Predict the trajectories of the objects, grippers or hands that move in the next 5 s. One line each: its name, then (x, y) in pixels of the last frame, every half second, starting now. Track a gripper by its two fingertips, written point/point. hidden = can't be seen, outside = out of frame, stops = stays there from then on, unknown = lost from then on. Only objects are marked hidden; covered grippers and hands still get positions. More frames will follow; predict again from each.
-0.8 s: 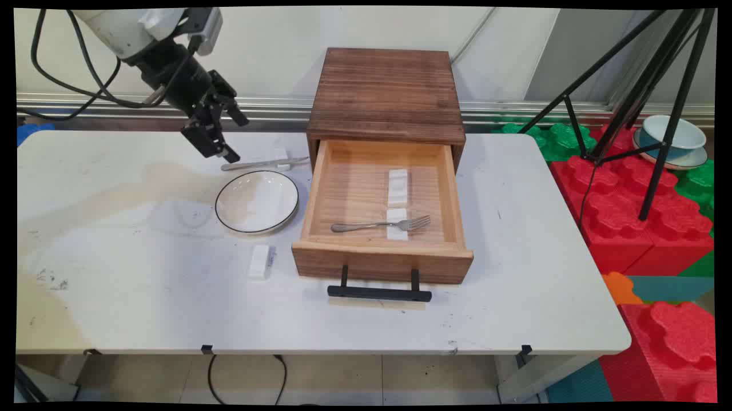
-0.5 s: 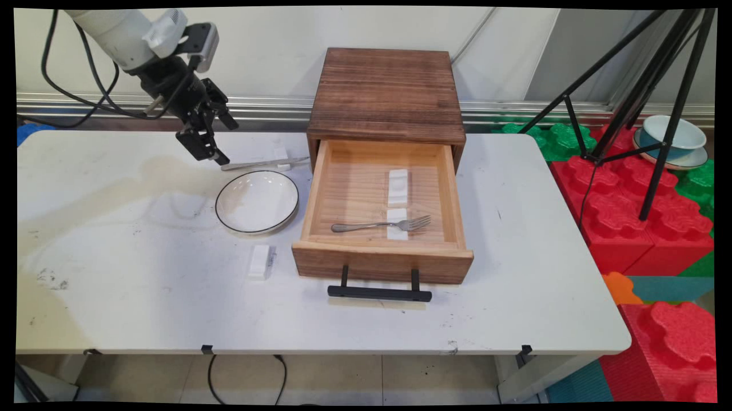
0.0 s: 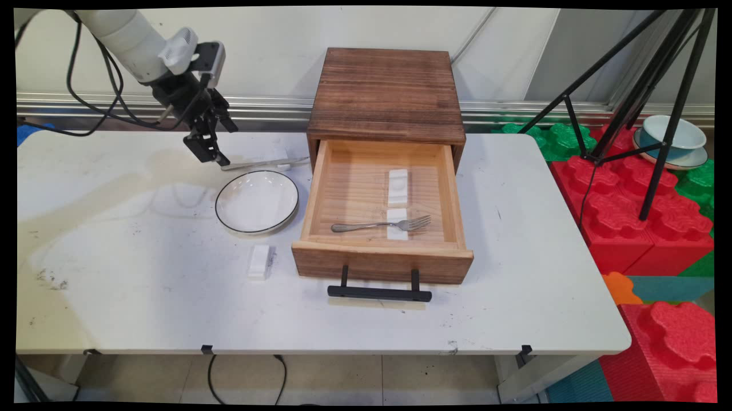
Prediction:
silver table knife: (267, 163) (267, 163) (267, 163) (267, 163) (267, 163) (267, 162) (266, 161) (264, 159) (261, 155) (256, 148) (252, 140)
black robot gripper: (225, 163)/(234, 130) (232, 165)/(241, 133) (241, 167)/(250, 136) (251, 168)/(260, 139) (257, 169)/(266, 142) (260, 168)/(267, 150) (263, 164)/(265, 158) (261, 163)/(263, 156) (257, 158)/(260, 151) (253, 152)/(255, 145) (248, 144)/(252, 137)

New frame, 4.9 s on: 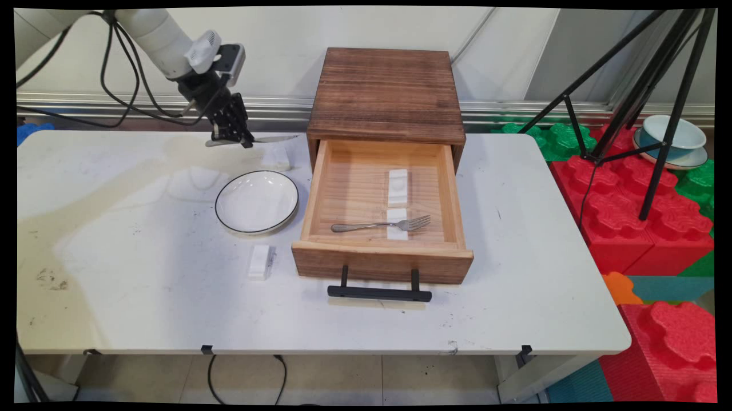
silver table knife: (252, 140) (253, 134) (266, 127) (289, 122) (321, 125) (346, 138) (371, 152) (380, 167) (378, 179) (376, 186) (376, 191)
black robot gripper: (248, 145)/(252, 138) (248, 139)/(252, 132) (260, 134)/(264, 127) (282, 129)/(286, 122) (313, 132)/(317, 125) (339, 145)/(342, 138) (365, 159)/(367, 151) (376, 173)/(377, 165) (375, 184)/(376, 176) (374, 191)/(375, 184) (374, 195)/(375, 188)

